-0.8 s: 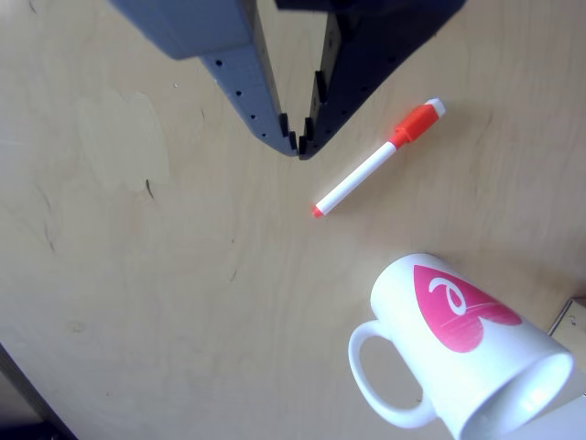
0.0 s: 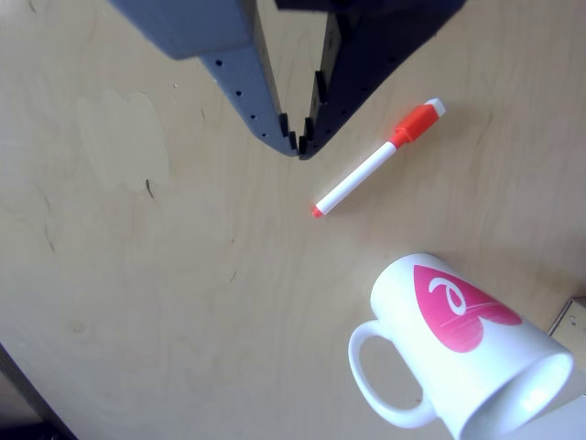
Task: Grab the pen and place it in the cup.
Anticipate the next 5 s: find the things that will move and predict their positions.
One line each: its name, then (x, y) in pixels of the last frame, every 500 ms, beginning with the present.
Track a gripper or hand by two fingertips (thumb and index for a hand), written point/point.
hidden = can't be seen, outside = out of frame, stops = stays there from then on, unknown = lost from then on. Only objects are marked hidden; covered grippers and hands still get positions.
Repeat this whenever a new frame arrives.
white marker with red cap: (379, 159) (379, 159) (374, 183) (366, 223) (287, 265) (246, 207) (254, 197) (267, 181) (273, 197) (283, 199) (294, 201)
robot gripper: (296, 156)/(302, 159) (296, 156)/(302, 159) (275, 157)/(302, 159) (241, 160)/(302, 159) (221, 161)/(302, 159) (221, 161)/(302, 159) (221, 161)/(302, 159) (221, 161)/(302, 159) (223, 161)/(302, 159) (251, 160)/(302, 159) (278, 159)/(302, 159)
human hand on the left: outside outside outside outside outside (515, 38)/(503, 39) (564, 43)/(553, 55) (584, 16)/(571, 30) outside outside outside
human hand on the right: outside outside outside outside outside outside (571, 58)/(559, 70) (582, 42)/(576, 53) (577, 8)/(563, 16) (578, 13)/(567, 23) (580, 17)/(570, 30)

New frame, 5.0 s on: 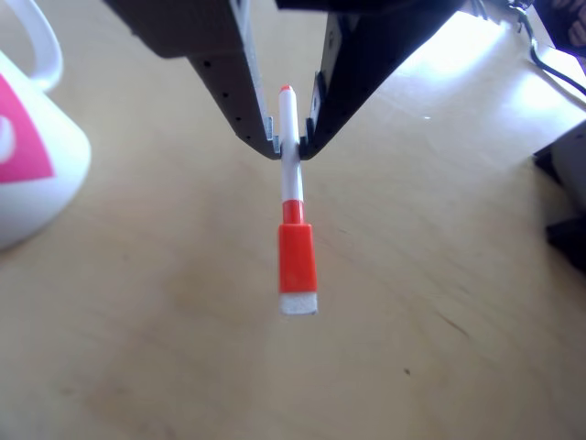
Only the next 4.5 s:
white marker with red cap: (294, 201) (294, 201) (294, 201) (294, 201) (294, 201) (294, 201) (294, 201) (294, 201) (290, 166) (286, 141)
robot gripper: (278, 159)/(302, 159) (278, 159)/(302, 159) (278, 159)/(302, 159) (278, 159)/(302, 159) (278, 159)/(302, 159) (278, 159)/(302, 159) (278, 159)/(302, 159) (278, 159)/(302, 159) (272, 160)/(302, 159) (261, 161)/(302, 159)

